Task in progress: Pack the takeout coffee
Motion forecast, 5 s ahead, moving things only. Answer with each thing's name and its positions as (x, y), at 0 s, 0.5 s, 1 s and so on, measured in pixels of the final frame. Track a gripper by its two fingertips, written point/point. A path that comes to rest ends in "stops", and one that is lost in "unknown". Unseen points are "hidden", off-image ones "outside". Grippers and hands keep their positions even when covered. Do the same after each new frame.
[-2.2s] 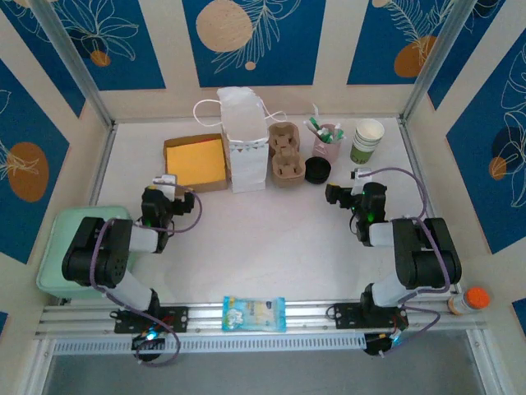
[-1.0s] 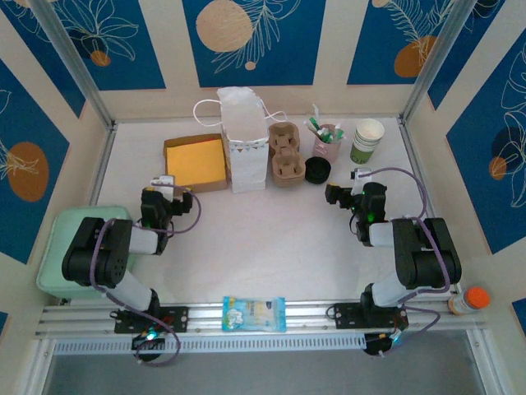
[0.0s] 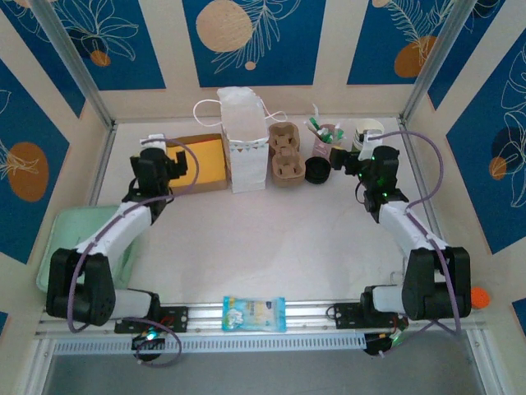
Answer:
robot's left gripper: (144, 157)/(175, 154) (172, 186)/(202, 179) (171, 207)/(199, 204) (190, 215)/(215, 215) (198, 214)/(220, 216) (199, 219)/(221, 220) stops
robot's right gripper: (337, 149)/(366, 149) (354, 133)/(377, 150) (348, 166)/(375, 181) (365, 154)/(392, 170) (377, 136)/(394, 149) (379, 129)/(392, 139) (378, 130)/(388, 137) (373, 136)/(382, 141) (377, 134)/(382, 137) stops

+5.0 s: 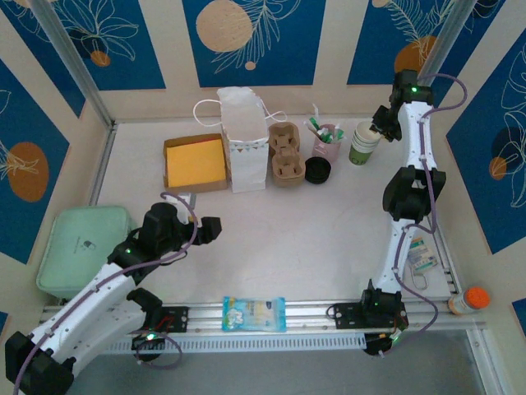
green paper cup: (366, 138) (365, 137) (365, 136) (371, 130) (374, 116) (361, 118) (316, 172) (283, 216) (279, 226) (281, 229) (283, 229)
robot's right gripper: (378, 133)/(385, 137) (376, 136)/(381, 139) (380, 136)/(381, 137) (386, 132)/(386, 132) (396, 114)/(396, 114) (381, 120)/(381, 120) (336, 168)/(336, 168) (300, 207)/(300, 207) (295, 219)/(295, 219) (296, 222)/(296, 222) (292, 220)/(304, 219)

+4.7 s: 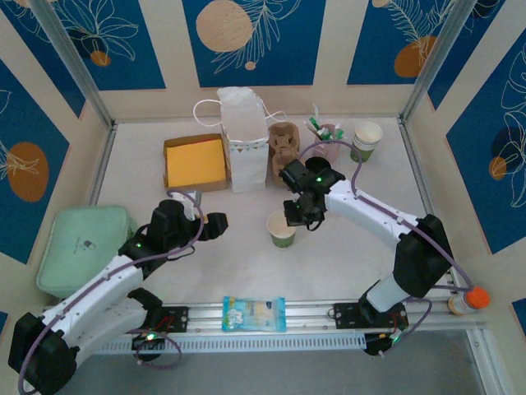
robot's right gripper: (297, 221)/(298, 221) (294, 219)/(308, 217) (323, 189)/(337, 193) (337, 181)/(346, 187) (332, 172)/(340, 179) (329, 169)/(336, 175) (326, 166)/(333, 172) (322, 169)/(329, 174) (322, 172)/(330, 178) stops

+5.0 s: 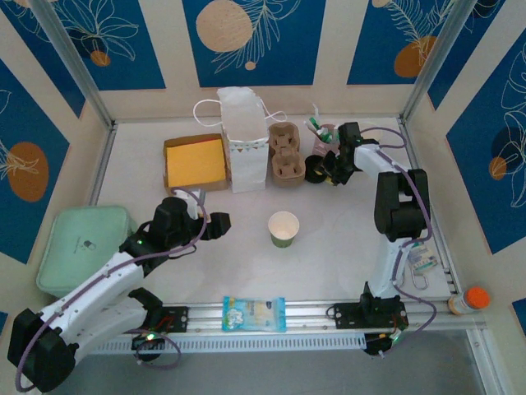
black cup lid: (316, 167) (316, 166) (316, 165) (316, 169) (316, 168) (316, 168) (316, 168) (316, 167) (317, 161) (311, 161) (300, 167)
robot's left gripper: (209, 217)/(229, 217) (207, 217)/(227, 217) (207, 217)/(227, 217) (207, 216)/(227, 217) (206, 216)/(226, 217) (206, 216)/(226, 217) (206, 216)/(226, 217) (206, 216)/(226, 217) (206, 217)/(226, 218) (214, 210)/(234, 213) (240, 197)/(257, 201)
robot's right gripper: (320, 174)/(328, 180) (322, 174)/(327, 178) (324, 175)/(327, 178) (328, 169)/(332, 172) (327, 174)/(332, 178) (325, 170)/(331, 175) (323, 171)/(329, 175) (324, 170)/(327, 172) (326, 168)/(328, 170) (326, 165)/(328, 166) (315, 168)/(318, 168)

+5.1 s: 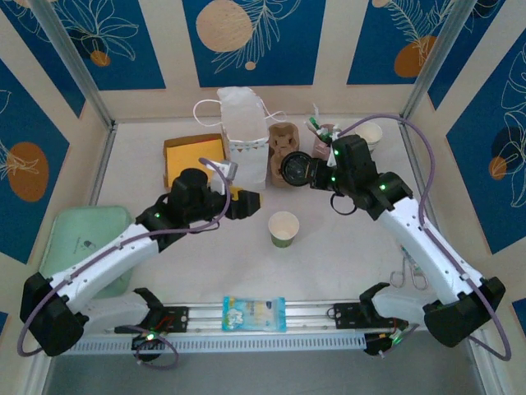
black cup lid: (298, 169) (279, 181) (276, 183) (273, 184) (265, 179) (259, 168) (266, 168) (275, 170) (277, 170) (279, 168) (284, 174)
robot's left gripper: (245, 192)/(262, 197) (260, 185)/(274, 190) (263, 186)/(270, 189) (264, 186)/(264, 186) (246, 178)/(247, 178) (243, 167)/(244, 168) (247, 168)/(248, 168) (257, 171)/(257, 172) (261, 173)/(262, 173) (261, 174)/(268, 178) (259, 174)/(280, 186)
robot's right gripper: (312, 171)/(315, 171) (294, 180)/(298, 180) (290, 182)/(294, 181) (286, 184)/(295, 182) (308, 171)/(328, 176) (306, 163)/(313, 177) (298, 155)/(299, 174) (287, 158)/(288, 174) (286, 160)/(286, 170) (287, 160)/(287, 164) (290, 162)/(290, 164)

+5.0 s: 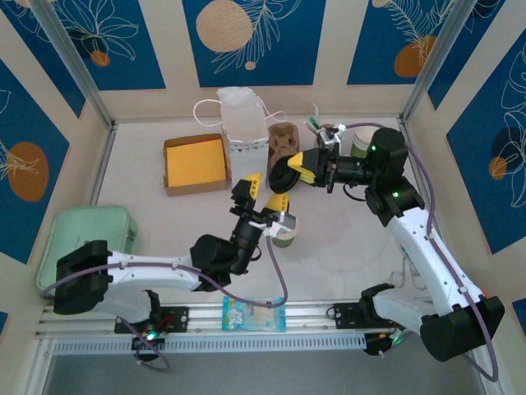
black cup lid: (284, 174) (303, 165) (303, 171) (294, 177) (290, 172) (283, 167) (282, 168) (283, 170) (284, 172) (284, 179) (284, 196)
robot's left gripper: (259, 174)/(280, 186) (241, 173)/(266, 191) (238, 169)/(256, 183) (273, 161)/(269, 162) (272, 165)/(263, 166) (270, 167)/(261, 168) (268, 168)/(263, 168) (270, 170)/(267, 170) (270, 171)/(268, 170) (270, 175)/(269, 175) (270, 195)/(270, 194)
robot's right gripper: (290, 162)/(290, 164) (307, 154)/(307, 157) (307, 162)/(307, 164) (299, 170)/(298, 171) (294, 167)/(293, 167) (287, 163)/(286, 163) (287, 162)/(286, 162) (289, 166)/(288, 167) (292, 169)/(293, 170) (293, 174)/(294, 175) (293, 193)/(294, 194)

